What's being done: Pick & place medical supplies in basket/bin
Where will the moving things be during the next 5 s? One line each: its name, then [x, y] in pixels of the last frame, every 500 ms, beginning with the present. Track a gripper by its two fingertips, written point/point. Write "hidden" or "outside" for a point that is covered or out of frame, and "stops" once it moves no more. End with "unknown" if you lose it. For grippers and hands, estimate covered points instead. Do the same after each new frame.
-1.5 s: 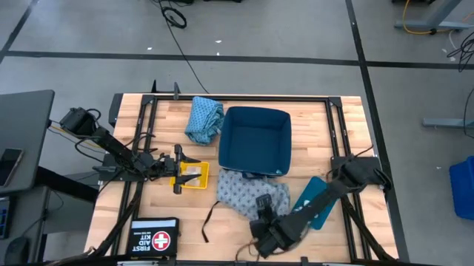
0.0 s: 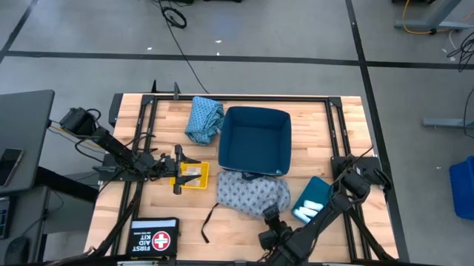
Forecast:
grey patterned gown: [252, 193] [251, 189] [251, 189] [247, 188] [242, 185] [245, 159] [253, 134] stops
robot's right gripper: [267, 220]/[265, 212] [269, 211]/[267, 204] [267, 210]/[267, 209] [252, 216]/[252, 216] [250, 189]/[250, 189] [252, 143]/[252, 142] [257, 118]/[257, 118] [252, 124]/[252, 123] [239, 129]/[240, 125] [206, 142]/[206, 138] [193, 148]/[191, 142]

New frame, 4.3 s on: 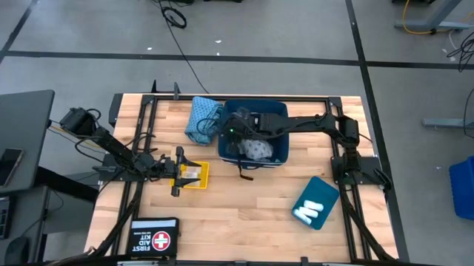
light blue patterned gown: [204, 120] [204, 120] [204, 120] [204, 120] [204, 120] [204, 120] [204, 119] [205, 117] [206, 115] [207, 108] [219, 110]
robot's left gripper: [202, 167]/[201, 178] [202, 167]/[201, 178] [202, 167]/[201, 179] [202, 166]/[201, 178] [203, 148]/[207, 159] [199, 131]/[205, 143] [197, 126]/[203, 137] [201, 126]/[205, 134] [201, 121]/[201, 122] [203, 107]/[203, 107] [209, 87]/[209, 87]
robot's right gripper: [229, 132]/[230, 128] [191, 143]/[190, 139] [193, 139]/[192, 134] [244, 134]/[245, 129] [263, 125]/[265, 120] [263, 143]/[264, 138] [263, 142]/[264, 137] [263, 143]/[264, 138] [263, 144]/[264, 139] stops

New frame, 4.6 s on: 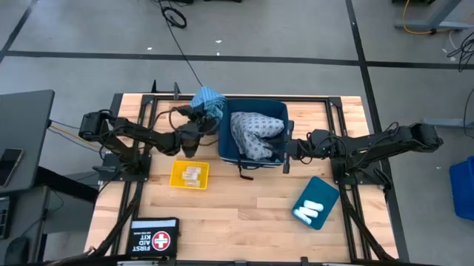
grey patterned gown: [256, 135] [256, 135] [256, 136] [257, 137] [260, 145] [264, 152] stops
light blue patterned gown: [207, 106] [222, 110] [238, 114] [250, 119] [254, 129] [257, 139] stops
dark blue fabric basket: [253, 133] [254, 133] [254, 134] [255, 135] [258, 141] [261, 148] stops
robot's left gripper: [204, 104]/[204, 104] [211, 84]/[211, 84] [226, 89]/[226, 89] [245, 121]/[245, 121] [258, 143]/[258, 143] [260, 147]/[261, 153] [257, 141]/[259, 155] [252, 145]/[252, 158] [252, 142]/[252, 157] [224, 138]/[224, 152] [199, 140]/[200, 153]

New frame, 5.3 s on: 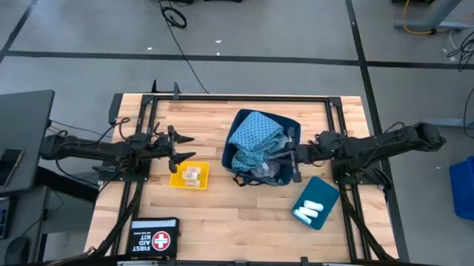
robot's left gripper: [195, 140]/[196, 152] [194, 140]/[195, 152] [192, 135]/[195, 147] [191, 133]/[194, 145] [194, 142]/[195, 154] [191, 140]/[192, 153] [190, 142]/[190, 154] [190, 142]/[190, 154] [185, 137]/[186, 149] stops
robot's right gripper: [267, 159]/[267, 154] [293, 160]/[292, 155] [293, 166]/[292, 162] [291, 160]/[291, 156] [290, 161]/[290, 157] [298, 156]/[298, 151] [297, 150]/[297, 146] [296, 146]/[297, 142] [296, 146]/[297, 142] [296, 146]/[297, 142] [294, 151]/[294, 147]

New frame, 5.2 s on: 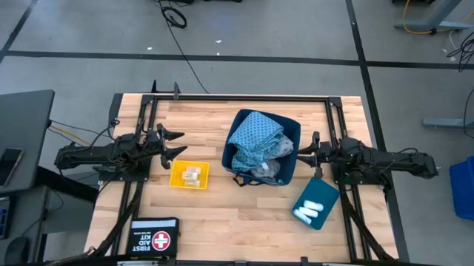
robot's right gripper: [294, 156]/[294, 152] [295, 166]/[294, 162] stops

